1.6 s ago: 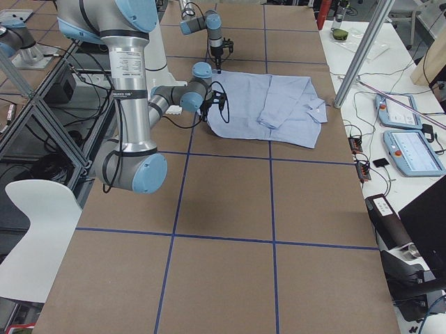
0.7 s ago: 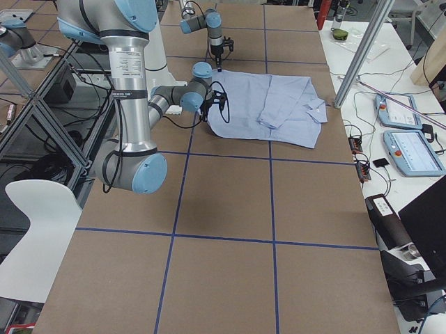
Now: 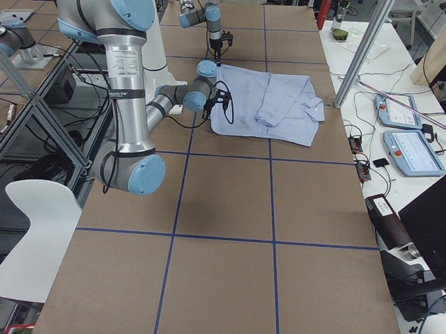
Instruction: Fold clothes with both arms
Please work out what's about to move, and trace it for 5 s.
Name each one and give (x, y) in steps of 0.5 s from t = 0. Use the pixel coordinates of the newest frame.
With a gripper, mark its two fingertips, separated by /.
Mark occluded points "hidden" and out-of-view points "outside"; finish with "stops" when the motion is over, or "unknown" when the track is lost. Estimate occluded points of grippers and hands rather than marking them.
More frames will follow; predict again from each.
light blue shirt: (266, 106) (265, 105) (264, 103) (263, 102) (260, 101) (251, 99) (242, 97) (238, 97) (242, 98) (246, 99) (251, 99)
robot's left gripper: (219, 66)/(219, 66) (217, 64)/(217, 64) (216, 61)/(216, 61) (213, 56)/(213, 56) (210, 53)/(210, 53) (203, 50)/(203, 50) (193, 47)/(193, 47) (189, 44)/(189, 44) (195, 47)/(195, 47) (211, 45)/(211, 46) (228, 48)/(228, 48)
robot's right gripper: (208, 119)/(208, 119) (209, 118)/(208, 118) (208, 111)/(208, 112) (207, 105)/(207, 105) (207, 108)/(207, 108) (200, 111)/(200, 111) (191, 108)/(191, 108) (188, 104)/(188, 104) (204, 106)/(204, 106) (221, 108)/(221, 108) (242, 106)/(242, 106)

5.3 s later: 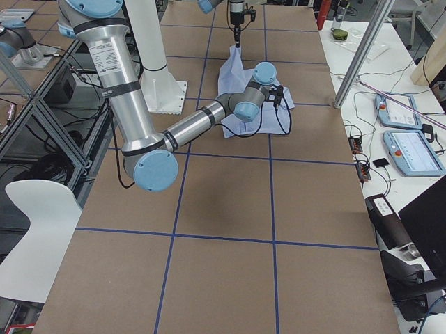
robot's left gripper: (238, 47)/(238, 47) (250, 49)/(250, 50) (257, 54)/(257, 54) (262, 54)/(262, 54) (264, 57)/(264, 57) (264, 57)/(264, 57) (265, 52)/(265, 57) (262, 44)/(262, 51) stops
robot's right gripper: (252, 105)/(252, 105) (262, 108)/(262, 108) (272, 111)/(272, 111) (279, 113)/(279, 113) (279, 115)/(279, 116) (278, 115)/(278, 115) (279, 111)/(277, 120) (264, 106)/(261, 123) (247, 119)/(244, 135) (243, 125)/(241, 138) (241, 129)/(240, 136)

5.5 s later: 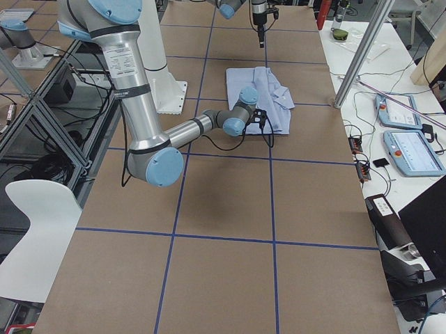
light blue shirt: (259, 102) (255, 104) (247, 108) (230, 116) (219, 122) stops
robot's left gripper: (261, 41)/(262, 48) (261, 41)/(262, 47) (261, 40)/(262, 46) (261, 40)/(262, 46) (261, 40)/(261, 46) (249, 45)/(250, 51) (217, 62)/(220, 68) (207, 75)/(210, 82) (210, 80)/(212, 86) stops
robot's right gripper: (240, 131)/(240, 133) (233, 129)/(233, 129) (213, 120)/(213, 120) (184, 123)/(184, 123) (171, 129)/(171, 129) (190, 113)/(188, 128) (212, 102)/(209, 120) (216, 98)/(214, 117) stops

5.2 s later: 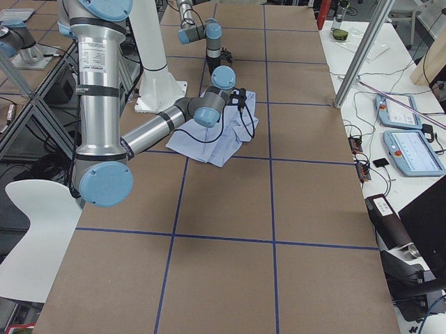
light blue shirt: (217, 124) (217, 124) (217, 124) (218, 123) (220, 122) (222, 121) (232, 118) (241, 115) (246, 113) (251, 112) (254, 111)
robot's left gripper: (212, 81)/(215, 86) (212, 81)/(215, 87) (212, 82)/(215, 87) (212, 84)/(214, 86) (213, 84)/(213, 84) (229, 78)/(229, 78) (254, 78)/(254, 78) (277, 84)/(277, 84) (289, 85)/(290, 85) (294, 85)/(294, 85) (293, 79)/(296, 83)
robot's right gripper: (218, 100)/(216, 118) (219, 101)/(216, 119) (219, 102)/(217, 120) (221, 102)/(218, 121) (222, 104)/(219, 122) (223, 105)/(220, 123) (224, 106)/(221, 125) (224, 107)/(221, 125) (224, 107)/(221, 126) (227, 107)/(224, 126) (233, 104)/(231, 122)

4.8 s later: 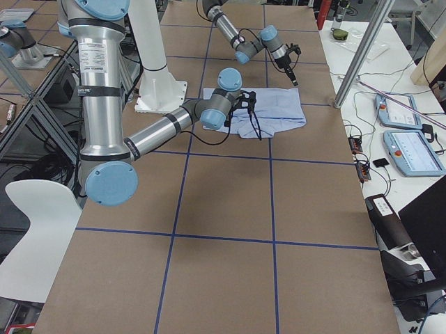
robot's left gripper: (294, 83)/(296, 85) (286, 74)/(289, 79) (273, 62)/(275, 67) (261, 52)/(262, 56) (259, 51)/(261, 55) (258, 52)/(260, 56) (258, 53)/(260, 57) (257, 55)/(258, 59) (255, 56)/(256, 60) stops
robot's right gripper: (231, 105)/(228, 123) (237, 101)/(235, 118) (243, 92)/(243, 106) (251, 88)/(252, 99) (258, 91)/(260, 99) (257, 98)/(260, 103) (252, 102)/(256, 107) (252, 105)/(255, 110) (251, 108)/(255, 113) (251, 111)/(255, 115) (252, 115)/(257, 119)

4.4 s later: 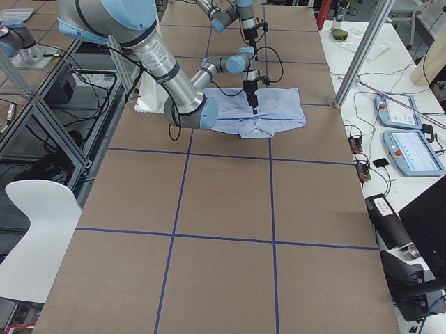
robot's right gripper: (251, 110)/(255, 114) (252, 114)/(256, 119) (252, 116)/(257, 121) (255, 123)/(260, 128) (258, 138)/(265, 142) (264, 141)/(272, 146) (271, 124)/(280, 132) (275, 123)/(284, 130) (275, 126)/(284, 133) (279, 132)/(288, 140) (288, 137)/(297, 145)

